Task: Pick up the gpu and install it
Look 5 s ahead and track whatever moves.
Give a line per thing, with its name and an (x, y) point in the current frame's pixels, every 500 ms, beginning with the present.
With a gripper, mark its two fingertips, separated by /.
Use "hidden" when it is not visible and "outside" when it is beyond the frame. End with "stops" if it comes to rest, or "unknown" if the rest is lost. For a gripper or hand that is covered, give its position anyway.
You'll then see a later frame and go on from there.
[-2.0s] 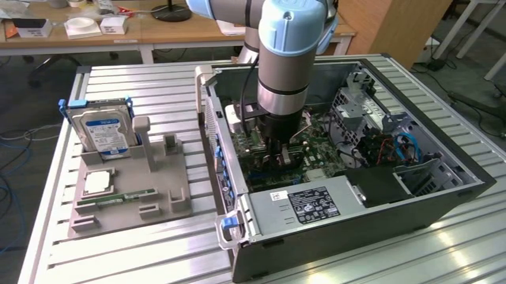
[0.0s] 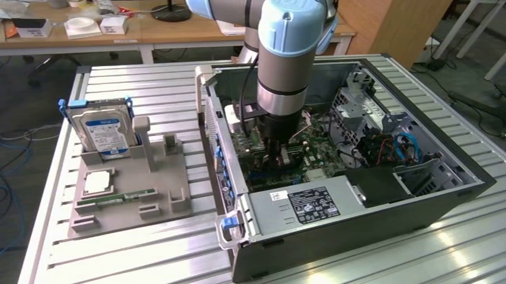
gripper: (270, 162)/(273, 171) (270, 162)/(274, 171) (271, 161)/(274, 170) (272, 159)/(276, 169) (272, 159)/(275, 169) (272, 157)/(276, 166) (273, 153)/(277, 162) (274, 149)/(278, 159) (276, 150)/(277, 154) stops

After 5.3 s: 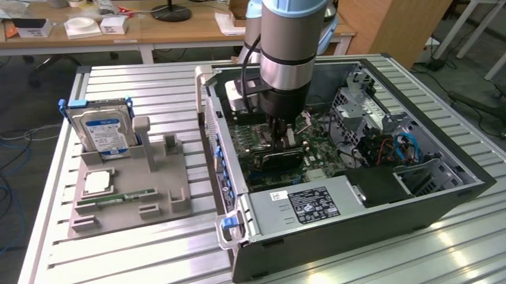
gripper: (277, 151)/(277, 152) (277, 151)/(277, 151) (274, 152)/(274, 152) (267, 153)/(267, 153) (264, 151)/(264, 151) (258, 152)/(259, 152) (252, 152)/(252, 152) (247, 149)/(247, 150) (244, 147)/(244, 147) (239, 146)/(239, 146) (237, 146)/(237, 146)

